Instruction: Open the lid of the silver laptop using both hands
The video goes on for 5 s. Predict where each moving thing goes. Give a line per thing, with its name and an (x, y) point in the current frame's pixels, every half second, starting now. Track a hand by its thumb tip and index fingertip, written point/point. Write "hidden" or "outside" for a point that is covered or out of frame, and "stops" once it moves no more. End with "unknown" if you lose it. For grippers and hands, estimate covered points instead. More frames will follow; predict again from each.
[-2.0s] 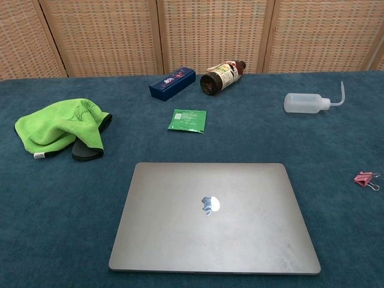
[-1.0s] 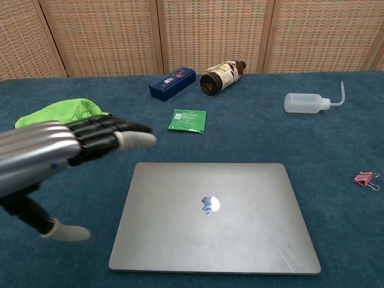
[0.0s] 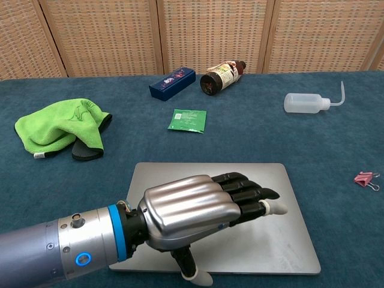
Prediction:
silver laptop: (213, 217) (213, 217) (214, 209) (215, 201) (214, 179) (212, 167) (209, 165) (208, 164) (208, 163) stops
left robot hand: (210, 283)/(285, 209) (214, 280)/(284, 209) (221, 268)/(281, 209) (223, 252)/(277, 201) (220, 197)/(265, 147) (217, 162)/(256, 111) (212, 155)/(248, 105) (210, 149)/(244, 100) (210, 144)/(241, 94) (209, 140)/(239, 90) (194, 125)/(223, 76)
right robot hand: outside outside outside outside outside outside (367, 191)/(331, 189) (341, 193)/(308, 192) (318, 194)/(286, 197) (308, 198)/(275, 200) (310, 199)/(278, 202)

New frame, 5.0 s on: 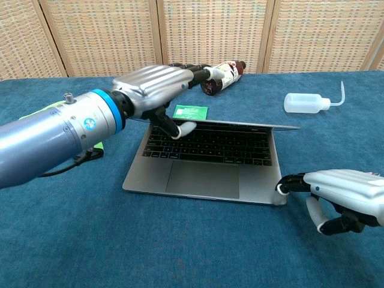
silver laptop: (207, 160) (208, 140) (209, 131) (209, 130) (209, 126) (210, 122) (210, 120) stops
left robot hand: (194, 125)/(223, 76) (179, 92)/(204, 44) (172, 79)/(193, 37) (171, 80)/(190, 39) (169, 76)/(186, 35) (166, 67)/(183, 26) (169, 63)/(187, 14) (165, 52)/(182, 11) (160, 46)/(176, 9) (156, 45)/(172, 8) (139, 18)/(157, 2)
right robot hand: (310, 199)/(278, 202) (314, 199)/(281, 204) (312, 198)/(278, 204) (303, 199)/(270, 206) (302, 200)/(269, 207) (303, 201)/(270, 209) (302, 202)/(269, 209) (302, 201)/(269, 209) (307, 199)/(273, 208) (310, 196)/(276, 205) (324, 151)/(285, 157)

